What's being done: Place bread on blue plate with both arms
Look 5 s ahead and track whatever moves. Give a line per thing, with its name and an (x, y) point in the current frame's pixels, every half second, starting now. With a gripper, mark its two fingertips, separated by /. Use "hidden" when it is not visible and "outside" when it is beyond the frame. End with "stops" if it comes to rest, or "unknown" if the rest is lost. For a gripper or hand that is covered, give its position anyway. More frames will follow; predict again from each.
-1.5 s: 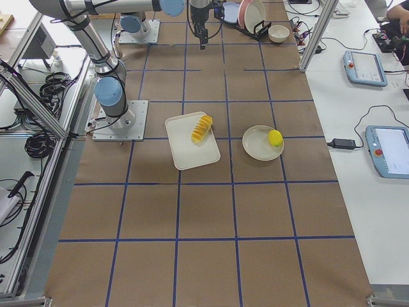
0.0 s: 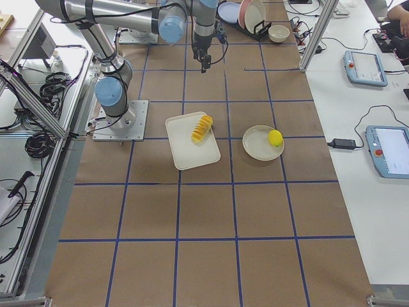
yellow ridged bread: (202, 129) (202, 129) (202, 129) (202, 129) (199, 120) (196, 111) (193, 98) (191, 71) (190, 64) (190, 61) (202, 61)
blue plate: (231, 13) (231, 13) (231, 13) (231, 13) (230, 11) (230, 10) (227, 7) (219, 3) (218, 27) (218, 55) (220, 67)
robot's left gripper: outside outside (234, 1)/(234, 3) (233, 11)/(233, 11) (231, 11)/(232, 11) (232, 7)/(232, 7) outside outside (215, 19)/(215, 19) (219, 47)/(218, 47) (221, 60)/(221, 60)
robot's right gripper: (196, 60)/(203, 73) (195, 101)/(205, 113) (194, 113)/(204, 125) (197, 120)/(208, 131) (199, 125)/(207, 135) (197, 113)/(199, 117) (192, 91)/(193, 94) (192, 67)/(193, 69) (193, 61)/(193, 63) (192, 61)/(193, 63) (202, 62)/(202, 64)

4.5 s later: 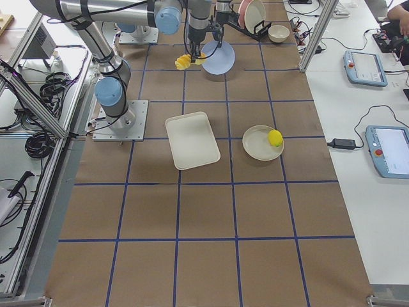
yellow ridged bread: (190, 61) (203, 61) (216, 62) (220, 67) (222, 72) (224, 75) stops
blue plate: (218, 58) (220, 68) (220, 72) stops
robot's left gripper: (219, 48)/(219, 49) (221, 60)/(221, 60) (222, 48)/(222, 51) (215, 17)/(216, 24) outside/(213, 2) outside outside outside outside outside outside
robot's right gripper: (192, 61)/(193, 63) (203, 62)/(204, 64) (218, 63)/(218, 64) (223, 68)/(224, 70) (221, 69)/(224, 75) (221, 63)/(226, 74) (221, 57)/(225, 68) (211, 49)/(216, 61) (202, 41)/(206, 54) stops

